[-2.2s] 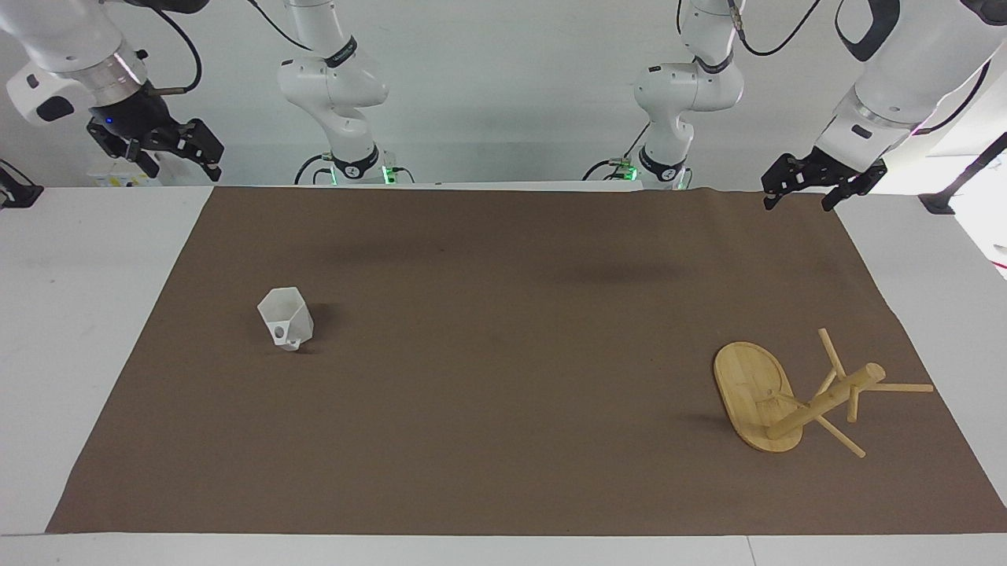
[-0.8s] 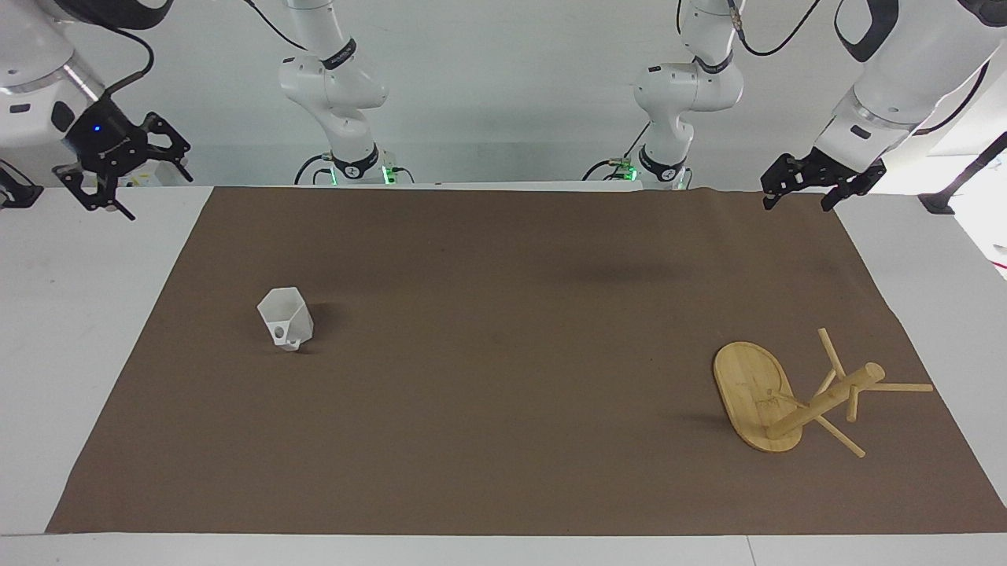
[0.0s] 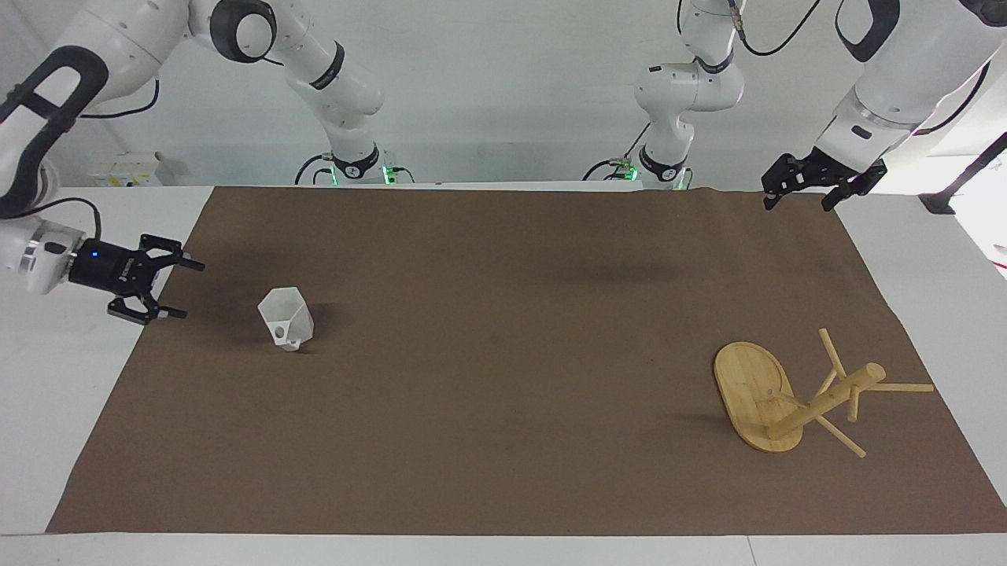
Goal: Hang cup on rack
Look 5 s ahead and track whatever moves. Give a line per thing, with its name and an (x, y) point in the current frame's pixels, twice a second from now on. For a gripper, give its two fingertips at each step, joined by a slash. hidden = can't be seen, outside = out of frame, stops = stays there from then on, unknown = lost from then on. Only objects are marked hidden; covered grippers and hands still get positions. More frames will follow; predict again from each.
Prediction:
white faceted cup: (286, 318) (286, 318) (286, 318) (286, 318) (287, 318) (289, 318) (306, 320) (365, 327) (492, 325) (571, 316) (604, 295)
robot's left gripper: (772, 204)/(825, 205) (772, 204)/(825, 205) (772, 204)/(825, 205) (772, 204)/(825, 205) (772, 204)/(825, 205) (772, 204)/(825, 205) (760, 195)/(814, 197) (750, 195)/(805, 197) (687, 232)/(735, 225) (627, 261)/(670, 248) (606, 292)/(643, 271)
robot's right gripper: (188, 315)/(205, 272) (243, 339)/(253, 302) (259, 337)/(268, 302) (279, 340)/(287, 305) (290, 340)/(297, 305) (297, 337)/(302, 306) (315, 339)/(319, 310) (397, 352)/(399, 319) (518, 350)/(517, 315) (576, 341)/(577, 306) (611, 314)/(607, 282)

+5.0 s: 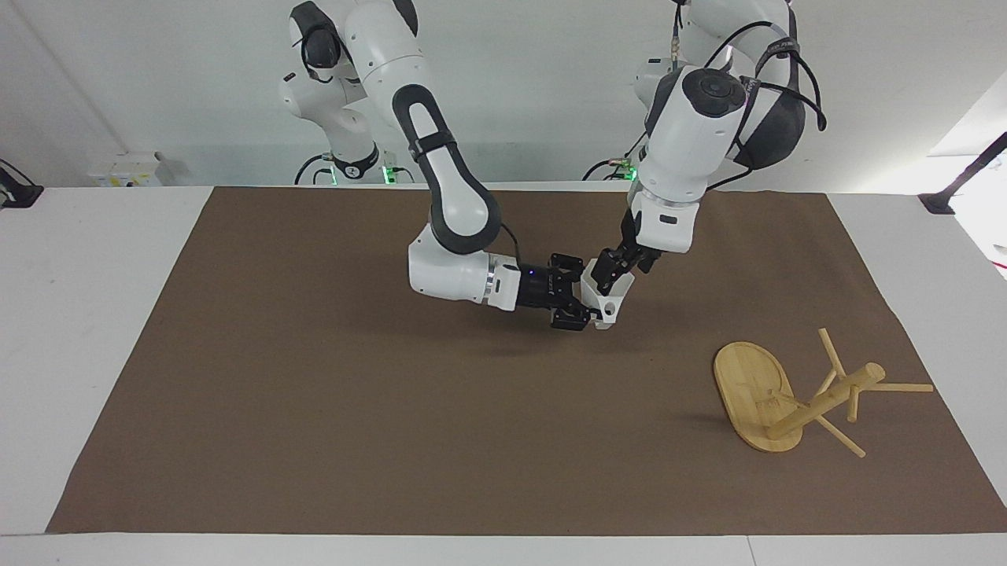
white faceted cup: (606, 294) (606, 294) (604, 294) (603, 294) (620, 300) (656, 315) (686, 339) (704, 356) (724, 367) (738, 375) (748, 380)
robot's left gripper: (606, 292)/(643, 271) (604, 285)/(640, 262) (611, 284)/(627, 273) (620, 279)/(621, 278) (623, 281)/(624, 280) (678, 284)/(679, 283) (698, 324)/(699, 324) (710, 334)/(710, 333) (728, 345)/(729, 344) (743, 353)/(744, 352) (755, 358)/(755, 357)
robot's right gripper: (611, 314)/(607, 281) (611, 313)/(607, 280) (611, 314)/(607, 281) (608, 316)/(605, 283) (604, 321)/(601, 280) (552, 326)/(550, 286) (433, 314)/(434, 269) (362, 302)/(373, 255) (311, 268)/(342, 224) (265, 250)/(315, 219) (223, 201)/(281, 195)

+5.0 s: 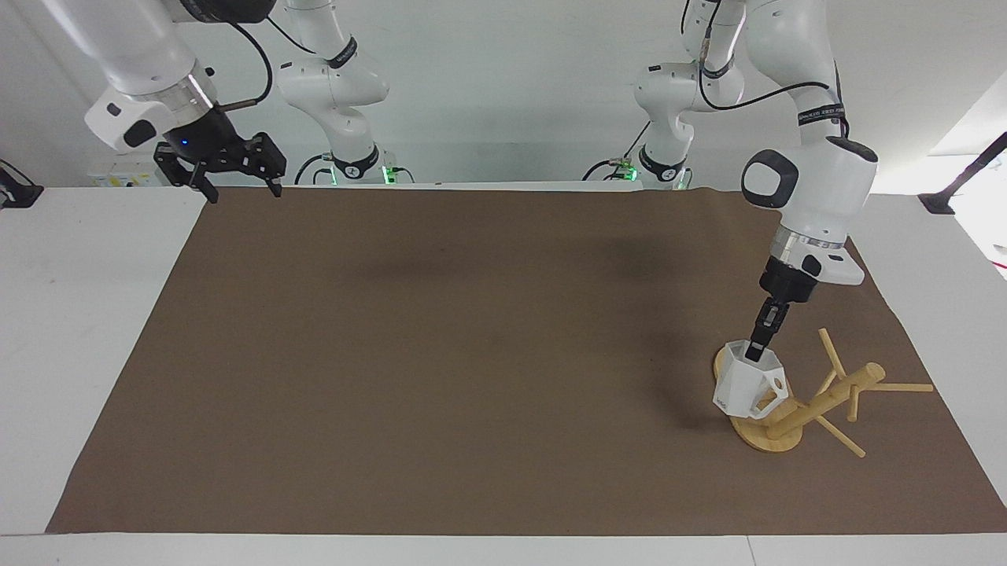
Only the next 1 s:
white faceted cup: (749, 380) (761, 393) (774, 402)
robot's left gripper: (756, 359)/(756, 358) (765, 362)/(767, 357) (774, 351)/(782, 330)
robot's right gripper: (219, 199)/(277, 193) (192, 184)/(251, 185) (180, 192)/(236, 196)

